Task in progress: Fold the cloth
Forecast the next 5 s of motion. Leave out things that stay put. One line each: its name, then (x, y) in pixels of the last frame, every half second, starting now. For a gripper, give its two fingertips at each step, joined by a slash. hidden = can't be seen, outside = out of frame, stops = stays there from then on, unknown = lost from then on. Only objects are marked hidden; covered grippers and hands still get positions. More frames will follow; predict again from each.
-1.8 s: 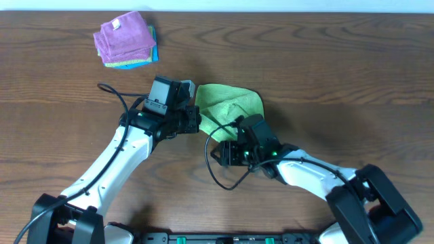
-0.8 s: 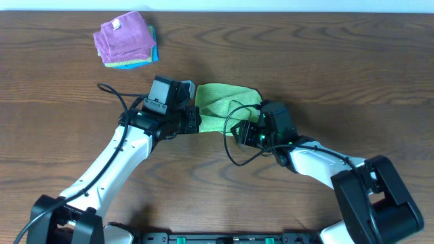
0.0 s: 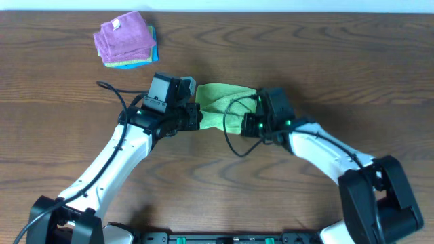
green cloth: (227, 108) (231, 104) (248, 102) (251, 91) (252, 78) (257, 94) (263, 114) stops
robot's left gripper: (201, 115)/(202, 115) (200, 94)/(201, 94) (197, 83)/(197, 83) (196, 84)/(197, 84) (196, 84)/(197, 84) (196, 84)/(197, 84) (196, 83)/(197, 83) (218, 93)/(218, 93) (228, 93)/(229, 93) (224, 97)/(225, 97) (222, 102)/(222, 102)
robot's right gripper: (243, 124)/(243, 124) (263, 96)/(263, 96) (278, 76)/(278, 76) (272, 44)/(272, 44) (262, 46)/(262, 46) (259, 98)/(274, 95) (271, 102)/(277, 100) (290, 84)/(290, 84) (285, 85)/(285, 85) stops

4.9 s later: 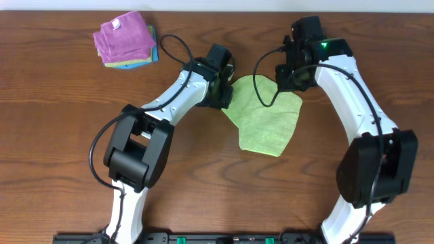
green cloth: (263, 114) (263, 114) (263, 114) (262, 114) (261, 113) (255, 112) (240, 108) (226, 104) (226, 105) (234, 107) (256, 109)
robot's left gripper: (222, 102)/(223, 102) (227, 102)/(228, 102) (222, 102)/(223, 103) (223, 100)/(224, 100) (223, 101)/(224, 101) (204, 92)/(204, 92) (186, 82)/(186, 82) (188, 84)/(189, 85) stops
robot's right gripper: (284, 84)/(284, 84) (280, 80)/(280, 80) (279, 85)/(279, 85) (278, 86)/(278, 86) (278, 85)/(278, 85) (278, 86)/(278, 86) (259, 98)/(259, 98) (246, 103)/(246, 103) (251, 110)/(251, 110) (266, 114)/(266, 114) (299, 108)/(299, 108)

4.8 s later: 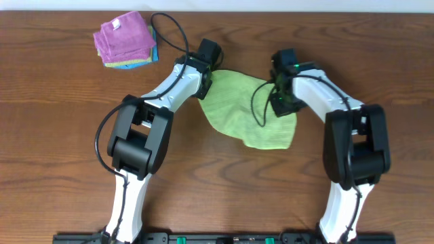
green cloth: (250, 109) (264, 108) (271, 108) stops
robot's left gripper: (189, 86)/(189, 86) (189, 85)/(190, 85) (200, 87)/(201, 87) (217, 61)/(218, 62) (232, 73)/(232, 73) (232, 102)/(233, 102) (218, 95)/(219, 95) (211, 124)/(220, 127) (213, 127)/(239, 134) (220, 124)/(244, 130) (225, 125)/(248, 128)
robot's right gripper: (289, 110)/(289, 110) (304, 106)/(304, 106) (312, 105)/(312, 105) (320, 103)/(320, 103) (305, 84)/(305, 84) (299, 93)/(299, 93) (324, 76)/(324, 76) (307, 124)/(323, 125) (304, 125)/(331, 130) (309, 126)/(335, 132) (305, 124)/(330, 131)

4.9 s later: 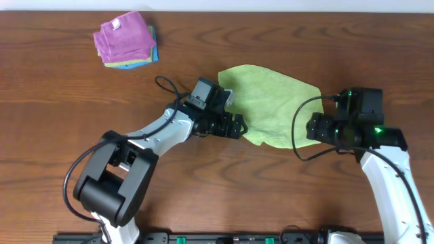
robot's left gripper: (224, 126)/(247, 129) (227, 122)/(249, 124) (232, 120)/(254, 120) (247, 125)/(264, 121) (257, 128)/(269, 122) (223, 147)/(240, 138) (223, 142)/(240, 136) (232, 135)/(250, 132) (234, 134)/(253, 131) (247, 146)/(266, 145) (249, 143)/(267, 142)
robot's right gripper: (306, 124)/(331, 131) (303, 124)/(327, 130) (303, 124)/(326, 130) (303, 123)/(326, 129) (302, 123)/(326, 129) (302, 123)/(325, 129) (307, 119)/(330, 125) (316, 127)/(338, 135) (318, 127)/(338, 136) (321, 125)/(338, 134) (311, 117)/(324, 127)

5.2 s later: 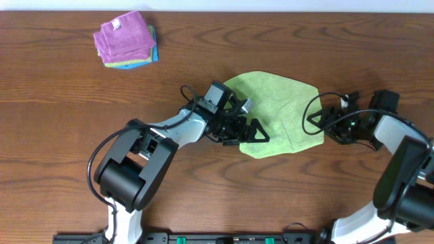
green cloth: (273, 114) (273, 114) (272, 115) (262, 114) (255, 119) (249, 122) (245, 126) stops
robot's left gripper: (250, 141)/(269, 140) (257, 141)/(264, 140) (257, 143)/(258, 143) (228, 135)/(229, 135) (215, 143)/(215, 143) (209, 141)/(210, 141) (206, 147)/(206, 147) (206, 145)/(207, 145) (205, 141)/(206, 141) stops
robot's right gripper: (307, 118)/(319, 128) (303, 119)/(313, 129) (303, 119)/(313, 130) (302, 121)/(313, 133) (302, 122)/(314, 135) (298, 121)/(310, 133) (287, 124)/(302, 136) (286, 145)/(300, 154) (287, 161)/(305, 169) (279, 150)/(293, 160) (274, 156)/(281, 164)

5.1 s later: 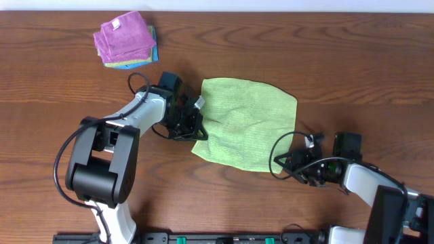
green cloth: (246, 125) (247, 125) (250, 115) (254, 119) (254, 117) (254, 122) (254, 127) stops
robot's left gripper: (207, 138)/(207, 138) (207, 137)/(208, 137) (214, 125)/(215, 125) (225, 132)/(225, 132) (220, 122)/(220, 122) (205, 124)/(230, 126) (212, 107)/(218, 108) (218, 110)/(218, 110) (220, 99)/(221, 99) (214, 99)/(215, 99) (212, 99)/(213, 99)
robot's right gripper: (275, 160)/(280, 166) (280, 165)/(280, 165) (289, 143)/(289, 143) (291, 146)/(291, 146) (295, 135)/(295, 135) (295, 137)/(295, 137) (295, 139)/(295, 139) (296, 140)/(296, 140) (296, 143)/(296, 143) (296, 144)/(296, 144) (288, 147)/(288, 147)

